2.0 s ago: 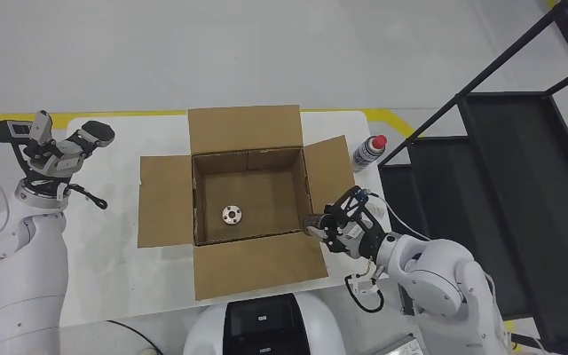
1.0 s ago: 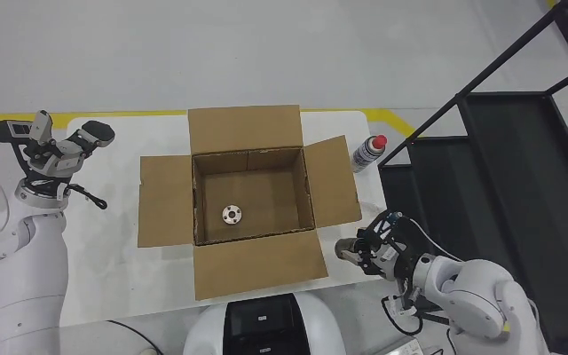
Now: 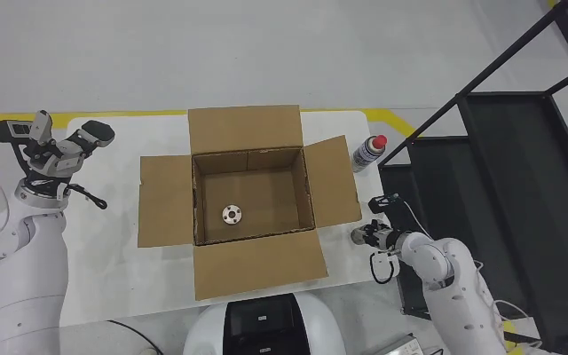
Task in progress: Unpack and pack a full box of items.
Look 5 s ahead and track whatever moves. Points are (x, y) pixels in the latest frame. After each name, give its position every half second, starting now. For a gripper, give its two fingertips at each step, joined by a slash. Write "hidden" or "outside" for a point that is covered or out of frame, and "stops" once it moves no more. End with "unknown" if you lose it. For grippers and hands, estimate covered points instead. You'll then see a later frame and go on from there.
robot's right gripper: (354, 231)/(370, 227) (346, 232)/(375, 225) (354, 236)/(393, 226) (359, 230)/(396, 199) (289, 239)/(322, 189) (259, 226)/(292, 182) (259, 226)/(292, 182) (259, 226)/(292, 182) (259, 226)/(292, 182) (246, 222)/(272, 173) (228, 227)/(239, 179)

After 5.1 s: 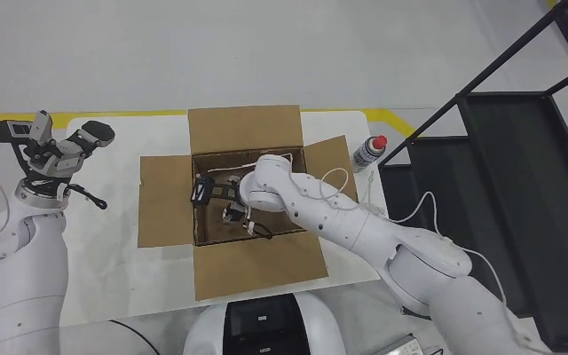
round metal flange: (232, 215) (232, 215) (231, 213) (231, 212) (232, 210) (237, 210) (243, 210) (250, 213) (263, 224) (275, 236) (293, 243)
robot's right gripper: (225, 228)/(237, 180) (229, 233)/(237, 185) (229, 235)/(234, 190) (231, 231)/(234, 187) (230, 217)/(232, 199) (225, 208)/(226, 189) (239, 218)/(243, 197) (243, 221)/(248, 199) (243, 221)/(248, 199) (247, 236)/(250, 213) (308, 265)/(313, 240)

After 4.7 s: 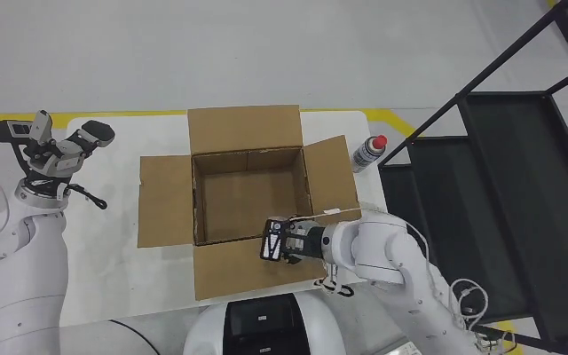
round metal flange: (280, 241) (302, 245) (323, 250) (333, 254) (335, 256) stops
robot's right gripper: (267, 249)/(271, 225) (322, 265)/(327, 240) (321, 265)/(327, 240) (325, 262)/(332, 238) (340, 265)/(349, 247) (335, 268)/(344, 253) (331, 266)/(341, 252) (325, 282)/(347, 244) (314, 270)/(330, 224) (292, 259)/(307, 211) (298, 251)/(312, 207)

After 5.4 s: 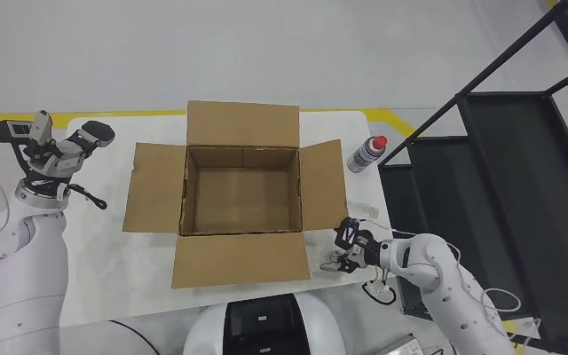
round metal flange: (339, 258) (339, 258) (339, 258) (338, 260) (334, 265) (321, 254) (292, 223) (267, 196) (259, 197) (256, 202) (256, 202)
robot's right gripper: (320, 271)/(336, 227) (325, 279)/(343, 236) (326, 279)/(345, 239) (330, 263)/(338, 247) (323, 281)/(330, 260) (314, 267)/(318, 241) (281, 232)/(285, 209) (261, 207)/(267, 188) (251, 203)/(258, 186) (240, 226)/(253, 181) (280, 271)/(292, 200)

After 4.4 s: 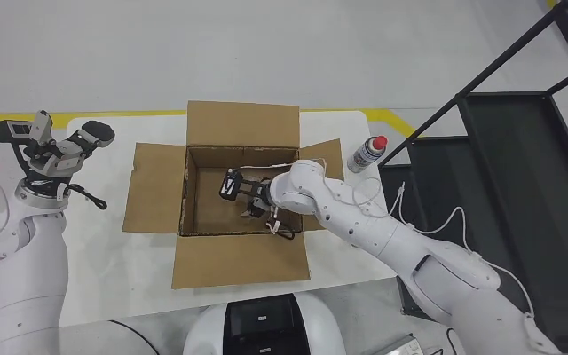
metal pipe sleeve: hidden hidden (360, 238) (360, 238) (360, 238) (359, 224) (358, 207) (343, 192) (276, 189) (261, 189) (243, 189)
robot's right gripper: (242, 220)/(255, 182) (265, 263)/(276, 196) (348, 246)/(373, 193) (349, 252)/(375, 214) (347, 251)/(372, 219) (352, 242)/(363, 229) (365, 225)/(378, 209) (332, 211)/(343, 188) (266, 205)/(272, 183) (265, 203)/(272, 182) (235, 192)/(239, 172)

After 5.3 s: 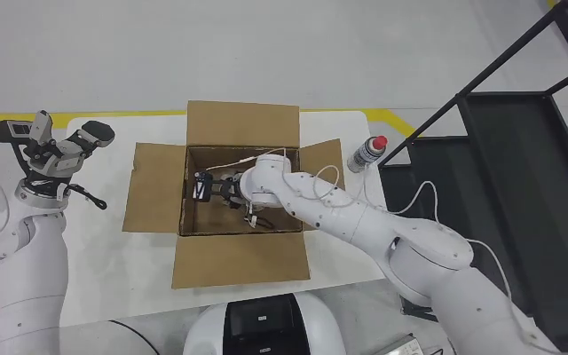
spray can with red cap: (367, 154) (367, 154) (367, 154) (367, 154) (367, 154) (367, 154) (367, 154) (367, 154) (369, 152) (376, 138) (325, 153)
robot's right gripper: (225, 202)/(228, 183) (222, 206)/(228, 173) (219, 205)/(233, 151) (315, 177)/(356, 136) (348, 164)/(391, 144) (347, 166)/(389, 145) (358, 155)/(399, 146) (352, 157)/(389, 151) (353, 151)/(386, 146) (363, 139)/(383, 136) (328, 138)/(353, 116)

